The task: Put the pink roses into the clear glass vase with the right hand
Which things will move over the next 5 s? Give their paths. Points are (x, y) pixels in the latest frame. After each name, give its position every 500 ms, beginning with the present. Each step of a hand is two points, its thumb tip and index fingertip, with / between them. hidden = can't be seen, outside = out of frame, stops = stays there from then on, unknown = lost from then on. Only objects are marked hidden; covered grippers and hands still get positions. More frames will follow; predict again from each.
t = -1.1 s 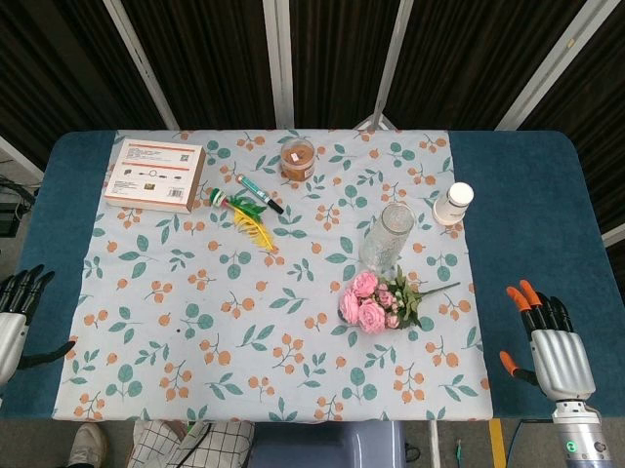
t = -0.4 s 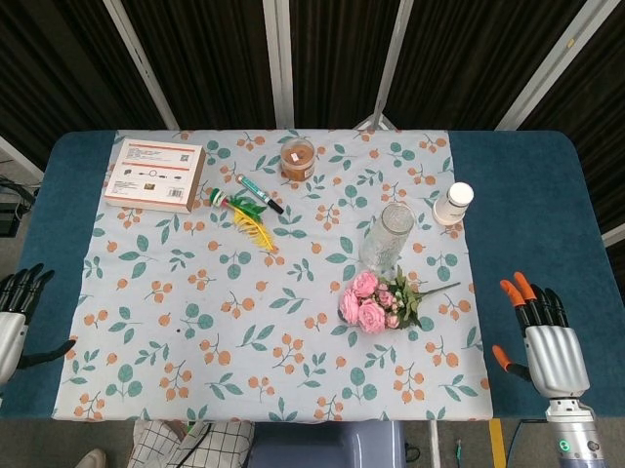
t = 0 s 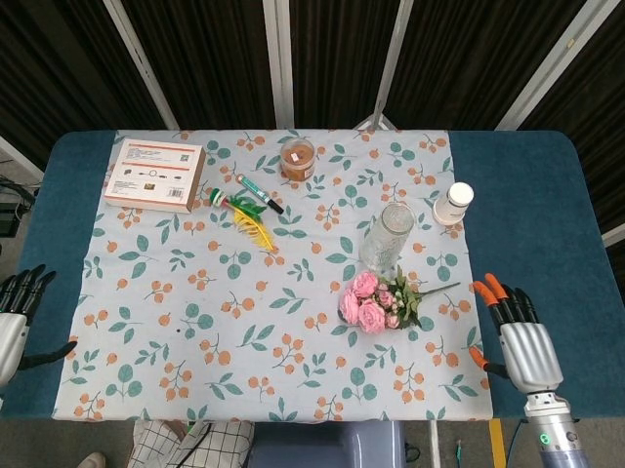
pink rose bouquet: (382, 302) (382, 302) (382, 302) (382, 305) (393, 294) (440, 220) (473, 144) (431, 129) (413, 148) (422, 171) (415, 182)
left robot hand: (76, 342)/(55, 273) (78, 343)/(57, 274) (77, 344)/(58, 274) (78, 344)/(58, 274) (78, 344)/(59, 275) (80, 345)/(60, 274) (82, 346)/(62, 276) (82, 345)/(63, 275) (83, 346)/(64, 276) stops
right robot hand: (472, 349)/(477, 284) (405, 346)/(397, 285) (389, 327)/(384, 269) (382, 327)/(374, 279) (388, 312)/(388, 276) (434, 244)/(448, 207) (453, 168)/(478, 139) (412, 153)/(436, 128) (397, 167)/(421, 144) (408, 187)/(433, 163) (399, 200)/(430, 171)

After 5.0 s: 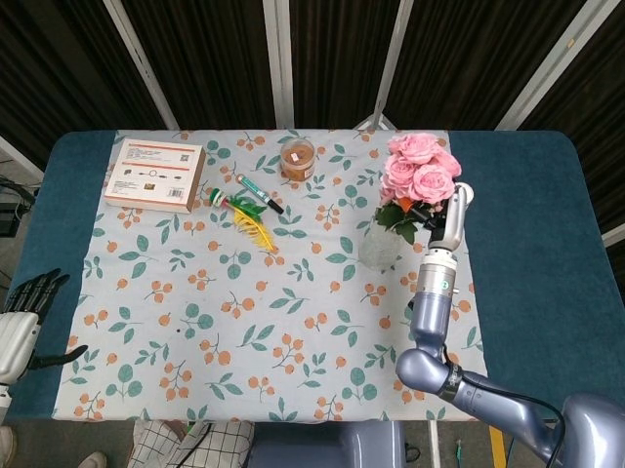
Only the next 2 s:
pink rose bouquet: (415, 182) (417, 189) (421, 203) stops
right robot hand: (399, 200)/(430, 171) (396, 208)/(449, 147) (401, 230)/(453, 167) (421, 260)/(466, 198) (464, 301)/(494, 234)

